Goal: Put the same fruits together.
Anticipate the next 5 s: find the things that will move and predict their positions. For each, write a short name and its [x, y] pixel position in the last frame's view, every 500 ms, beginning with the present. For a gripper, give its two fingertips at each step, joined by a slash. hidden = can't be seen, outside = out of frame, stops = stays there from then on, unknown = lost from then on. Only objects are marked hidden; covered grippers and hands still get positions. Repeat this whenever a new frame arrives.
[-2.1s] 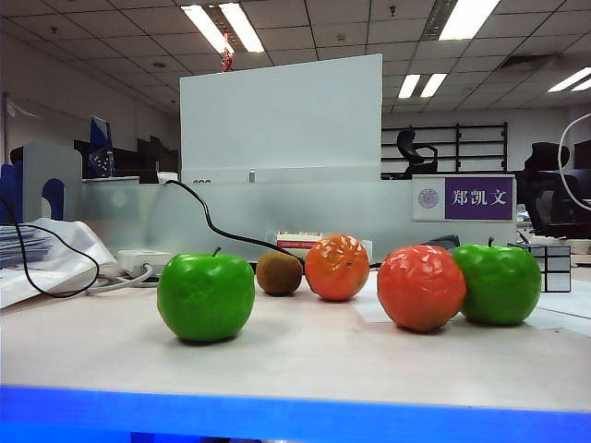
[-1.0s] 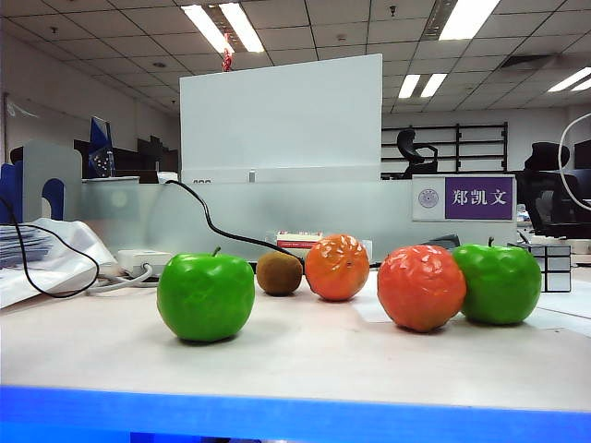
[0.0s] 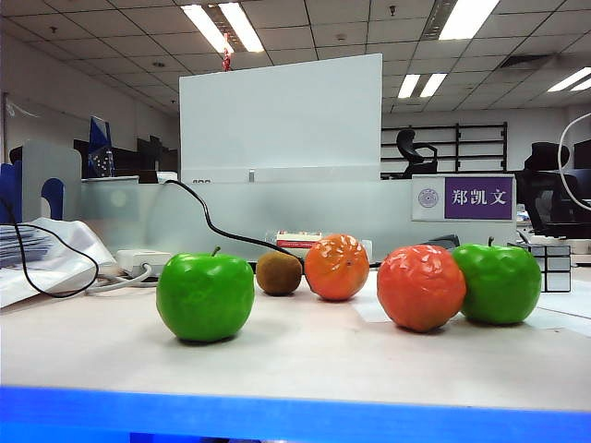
wrinkled red-orange fruit: [421, 288] [421, 288] [421, 288] [421, 288] [420, 287] [416, 286] [412, 281] [407, 279] [394, 277] [388, 276] [381, 276]
brown kiwi: hidden hidden hidden hidden hidden hidden hidden [429, 264] [426, 264] [422, 264] [416, 264]
green apple: [495, 284] [495, 284] [495, 284] [495, 284] [495, 284] [495, 284] [496, 284] [498, 284] [493, 284] [487, 284] [482, 284]
white paper sheet: [434, 295] [434, 295] [434, 295] [434, 295] [434, 295] [434, 295] [434, 295] [433, 295] [426, 295] [419, 295] [414, 296]
robot's right gripper: outside [565, 85]/[572, 93] [400, 97]/[435, 118] [382, 167]/[443, 173] [374, 221]/[434, 223] [369, 249]/[428, 246] [368, 259]/[426, 249] [373, 264]/[433, 251] [356, 265]/[415, 252] [371, 262]/[402, 255] [370, 261]/[401, 255]

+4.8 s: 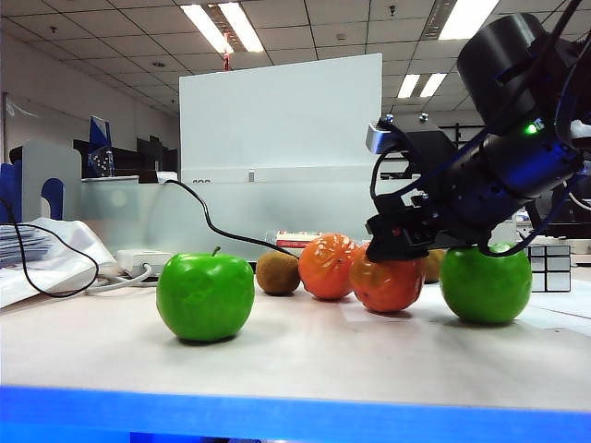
wrinkled red-orange fruit: [387, 276] [368, 275] [317, 250] [299, 215] [267, 196] [322, 201] [351, 220] [368, 240] [383, 261] [381, 265] [381, 267]
glossy orange fruit: [331, 267] [322, 268] [300, 269] [308, 268] [306, 269] [309, 268] stops
brown kiwi: [421, 264] [407, 265] stops
white paper sheet: [418, 295] [406, 296] stops
robot's right gripper: [371, 262]/[402, 255] [353, 258]/[384, 253] [303, 227]/[334, 224] [286, 190]/[317, 189] [256, 171]/[287, 171] [311, 182]/[339, 175] [361, 195]/[388, 188] [366, 222]/[393, 214] [365, 244]/[392, 236] [362, 251]/[389, 242] [360, 251]/[390, 241]

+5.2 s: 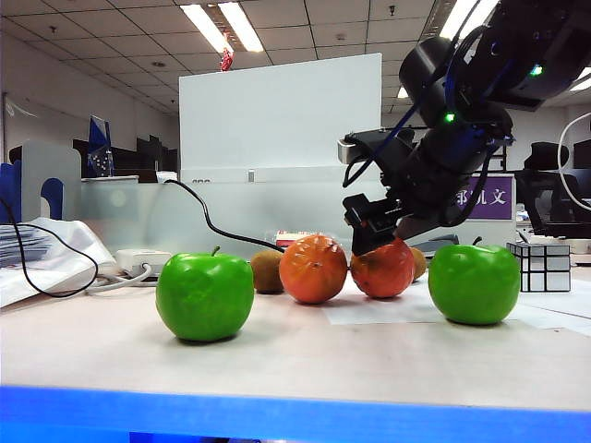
wrinkled red-orange fruit: [382, 267] [398, 262] [407, 261] stops
brown kiwi: [270, 272] [270, 272] [270, 272] [270, 272] [270, 272] [270, 272] [270, 272] [269, 272] [267, 271] [259, 269] [255, 269]
robot's right gripper: [355, 254]/[396, 240] [351, 246]/[401, 230] [350, 184]/[402, 171] [322, 114]/[373, 108] [299, 141]/[347, 137] [263, 198]/[308, 194] [229, 216]/[275, 212] [238, 244]/[284, 238] [238, 260]/[284, 253] [253, 255]/[267, 253] [232, 258]/[262, 253]

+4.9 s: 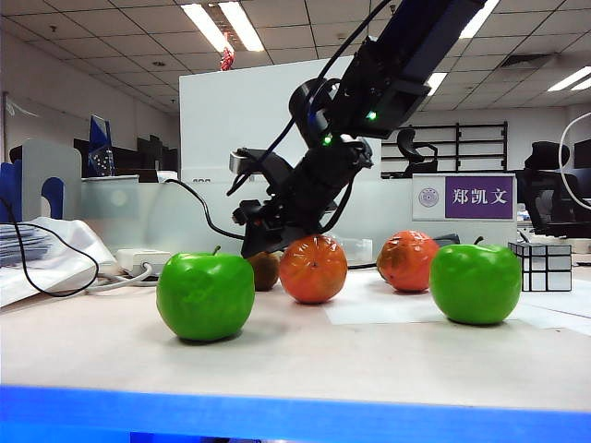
glossy orange fruit: [312, 269] [312, 269] [313, 269] [315, 268] [319, 269] [341, 277] [329, 282] [311, 280] [331, 282] stops
brown kiwi: [259, 269] [247, 267] [252, 265] [257, 264] [256, 265] [255, 266] [265, 248] [309, 209] [402, 205] [446, 220] [449, 241]
robot's right gripper: [243, 256]/[265, 252] [220, 256]/[247, 252] [213, 258]/[259, 251] [223, 250]/[271, 242] [228, 260]/[275, 251] [235, 273]/[269, 267] [237, 266]/[265, 261] [312, 217]/[337, 213] [422, 203]/[448, 198] [438, 224]/[465, 218] [436, 259]/[463, 254]

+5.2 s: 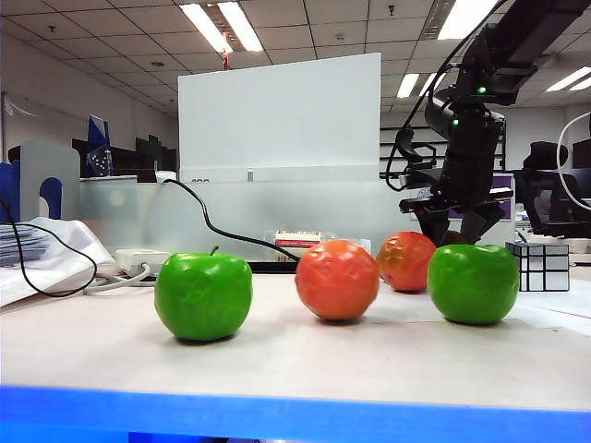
glossy orange fruit: [337, 280] [344, 280] [337, 281] [333, 282] [332, 282] [332, 282] [332, 282] [326, 284] [313, 286] [310, 286] [310, 278]
robot's left gripper: outside outside outside outside outside outside/[7, 100] stops
robot's right gripper: [435, 258]/[462, 254] [438, 270]/[465, 265] [430, 266]/[472, 259] [412, 182]/[460, 180] outside/[448, 24] [353, 91]/[396, 135] [327, 223]/[375, 235] [304, 255]/[352, 258] [291, 278]/[341, 278] [287, 302]/[338, 300] [285, 303]/[327, 299]

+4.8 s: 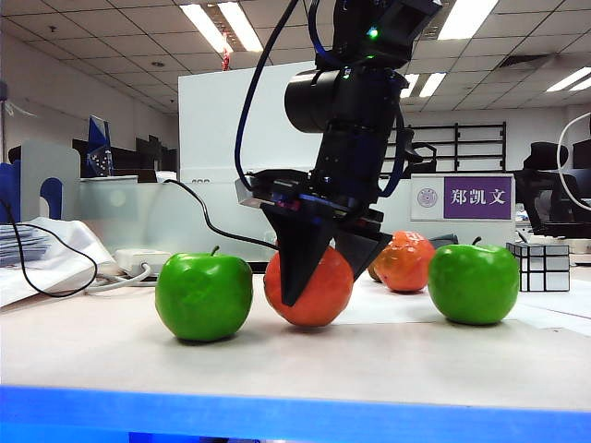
glossy orange fruit: [308, 284] [314, 267] [345, 250] [356, 268] [354, 268] [352, 268] [345, 262] [316, 261] [341, 267] [333, 267] [321, 264]
robot's left gripper: outside/[7, 100] outside/[7, 101] outside/[7, 108] outside/[7, 109] outside/[8, 110] outside/[8, 111] outside/[7, 115] outside/[7, 134] outside/[11, 135] stops
robot's right gripper: [289, 305]/[332, 303] [296, 293]/[334, 283] [344, 275]/[375, 251] [345, 292]/[375, 267] [344, 292]/[375, 267] [337, 296]/[374, 266] [323, 262]/[362, 236] [305, 206]/[348, 189] [320, 152]/[365, 143] [391, 121]/[436, 114] [461, 197]/[507, 185]

